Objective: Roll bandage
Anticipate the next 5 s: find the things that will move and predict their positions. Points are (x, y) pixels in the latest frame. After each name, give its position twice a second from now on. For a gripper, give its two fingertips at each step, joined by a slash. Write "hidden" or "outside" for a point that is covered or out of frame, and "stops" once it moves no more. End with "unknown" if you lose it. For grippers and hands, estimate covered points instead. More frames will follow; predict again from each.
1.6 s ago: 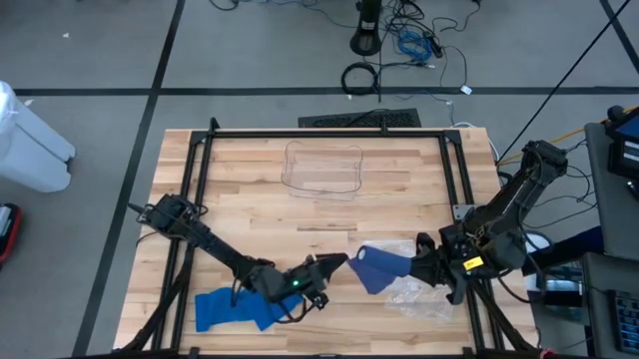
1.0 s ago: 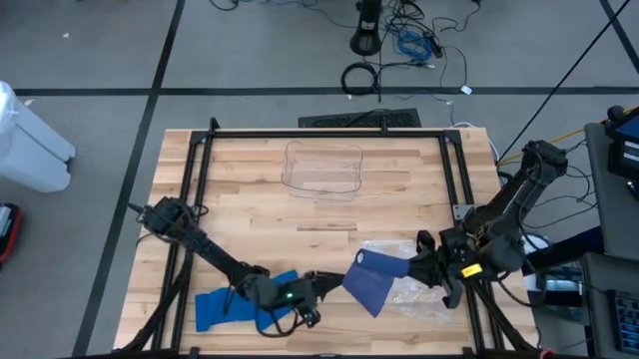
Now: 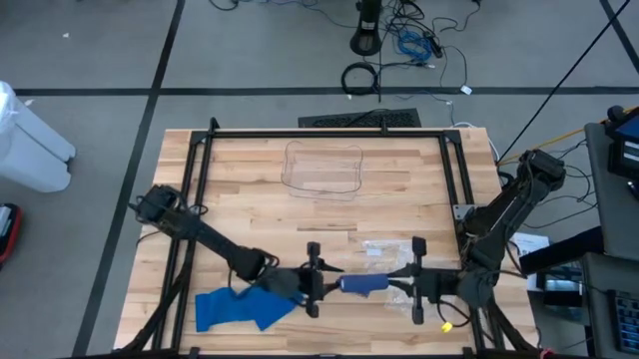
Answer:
robot's left gripper: (344, 273)/(343, 286) (345, 278)/(344, 285) (344, 318)/(343, 318) (351, 316)/(350, 317) (357, 297)/(357, 298) (356, 287)/(356, 288) (355, 285)/(355, 286) (354, 281)/(354, 293) (349, 262)/(353, 285) (332, 274)/(332, 298) (340, 264)/(341, 286)
robot's right gripper: (378, 278)/(378, 277) (380, 272)/(380, 271) (379, 263)/(379, 263) (372, 270)/(372, 270) (367, 278)/(367, 278) (367, 285)/(367, 285) (368, 289)/(368, 289) (368, 292)/(368, 292) (368, 294)/(368, 294) (379, 288)/(379, 288) (379, 288)/(379, 288)

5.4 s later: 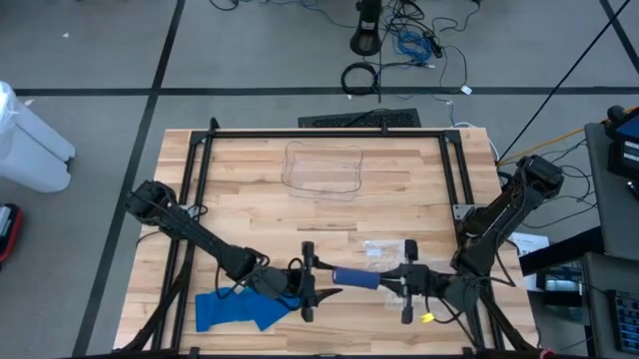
dark blue bandage: (356, 278) (356, 279) (355, 279) (356, 282) (356, 281) (356, 275) (354, 269) (350, 268) (343, 269) (337, 273) (336, 276)
robot's left gripper: (342, 270)/(342, 290) (342, 277)/(342, 282) (342, 282)/(342, 283) (343, 261)/(344, 276) (347, 267)/(347, 282) (347, 282)/(347, 282) (348, 285)/(348, 285) (346, 279)/(346, 280) (339, 279)/(339, 279) (337, 283)/(337, 283) (332, 282)/(332, 282)
robot's right gripper: (371, 277)/(371, 277) (370, 277)/(370, 277) (370, 279)/(370, 279) (370, 280)/(370, 280) (370, 278)/(370, 278) (371, 270)/(371, 270) (368, 263)/(368, 263) (363, 264)/(363, 264) (356, 270)/(356, 270) (348, 272)/(348, 272) (348, 279)/(348, 279)

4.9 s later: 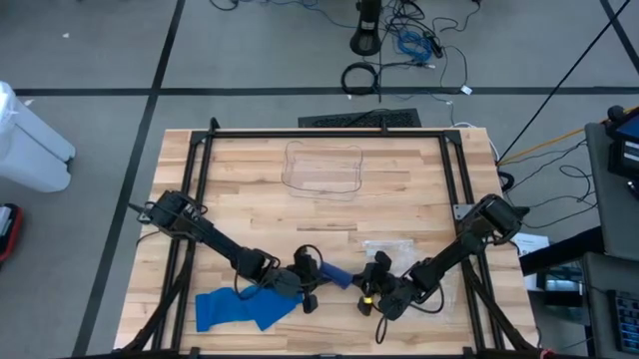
robot's left gripper: (330, 280)/(330, 280) (333, 285)/(333, 285) (335, 284)/(335, 284) (335, 285)/(335, 285) (335, 285)/(335, 285) (335, 285)/(335, 285) (336, 282)/(336, 282) (335, 282)/(335, 282) (335, 284)/(335, 284) (335, 283)/(336, 286) (328, 292)/(328, 295)
robot's right gripper: (349, 278)/(349, 278) (346, 284)/(349, 278) (346, 292)/(351, 284) (354, 293)/(358, 286) (355, 301)/(360, 290) (356, 302)/(359, 294) (345, 294)/(345, 293) (345, 281)/(345, 281) stops

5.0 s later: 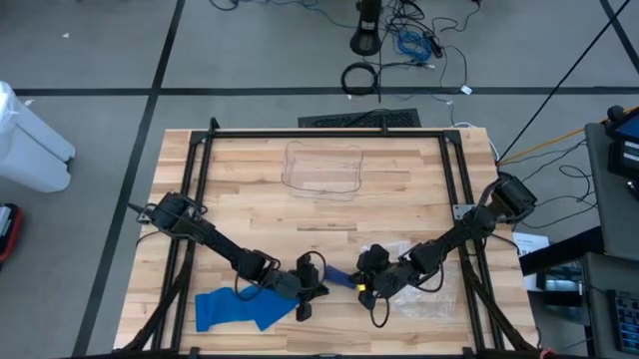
dark blue bandage: (339, 277) (338, 284) (337, 291) (337, 292) (337, 294) (336, 298) (335, 294) (334, 290) (332, 286) stops
robot's left gripper: (328, 292)/(328, 295) (321, 277)/(322, 280) (322, 277)/(322, 280) (326, 281)/(326, 284) (326, 281)/(326, 284) (327, 285)/(327, 288) (327, 286)/(328, 289) (328, 285)/(328, 288) (327, 278)/(327, 280) (325, 276)/(326, 279) (325, 272)/(325, 275)
robot's right gripper: (349, 279)/(349, 279) (349, 286)/(349, 286) (348, 300)/(348, 300) (340, 291)/(340, 291) (342, 292)/(342, 292) (343, 303)/(343, 303) (340, 296)/(340, 296) (338, 289)/(338, 289) (339, 291)/(339, 291) (345, 303)/(345, 303) (352, 291)/(353, 289)

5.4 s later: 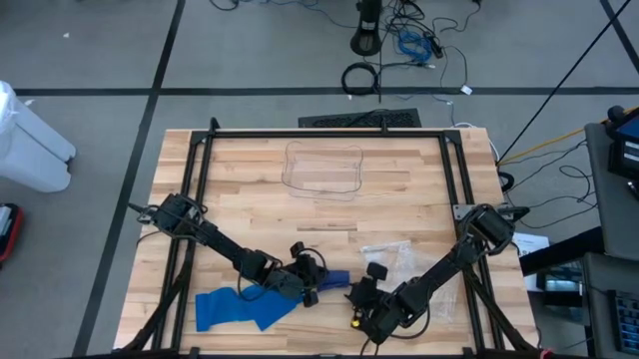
dark blue bandage: (332, 280) (332, 280) (332, 280) (332, 283) (331, 286) (330, 288) (331, 290) (332, 292) (332, 295) stops
robot's left gripper: (325, 272)/(325, 275) (325, 272)/(325, 275) (325, 273)/(325, 275) (325, 272)/(325, 275) (324, 273)/(325, 275) (327, 277)/(328, 280) (328, 282)/(328, 285) (328, 290)/(328, 293) (328, 304)/(328, 307) stops
robot's right gripper: (345, 293)/(348, 284) (345, 289)/(347, 285) (345, 287)/(345, 287) (346, 316)/(346, 316) (341, 299)/(341, 299) (337, 273)/(337, 273) (339, 278)/(339, 278) (339, 277)/(339, 277) (341, 286)/(341, 286) (343, 295)/(343, 295) (339, 307)/(339, 307)

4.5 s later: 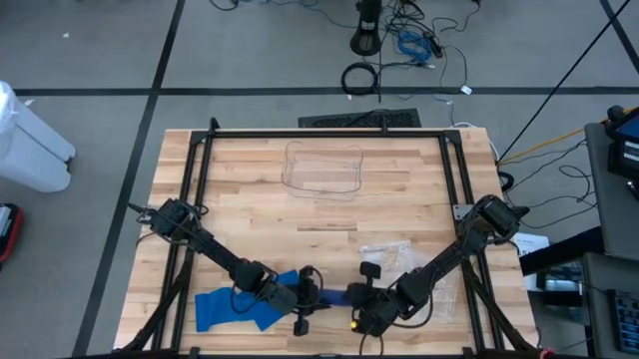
dark blue bandage: (332, 297) (332, 299) (332, 302) (332, 303) (332, 295) (331, 280) (324, 268) stops
robot's left gripper: (329, 306)/(329, 309) (328, 304)/(328, 307) (327, 304)/(327, 307) (319, 324)/(319, 327) (318, 299)/(318, 302) (322, 288)/(322, 291) (318, 271)/(319, 274) (315, 265)/(316, 268) (319, 257)/(319, 260) (323, 258)/(323, 261) (323, 250)/(323, 253)
robot's right gripper: (343, 295)/(343, 295) (339, 307)/(339, 307) (341, 310)/(342, 304) (347, 328)/(347, 320) (339, 307)/(340, 304) (335, 284)/(335, 283) (330, 257)/(330, 257) (346, 263)/(347, 263) (376, 258)/(378, 253) (384, 247)/(387, 237) (387, 247)/(389, 238)

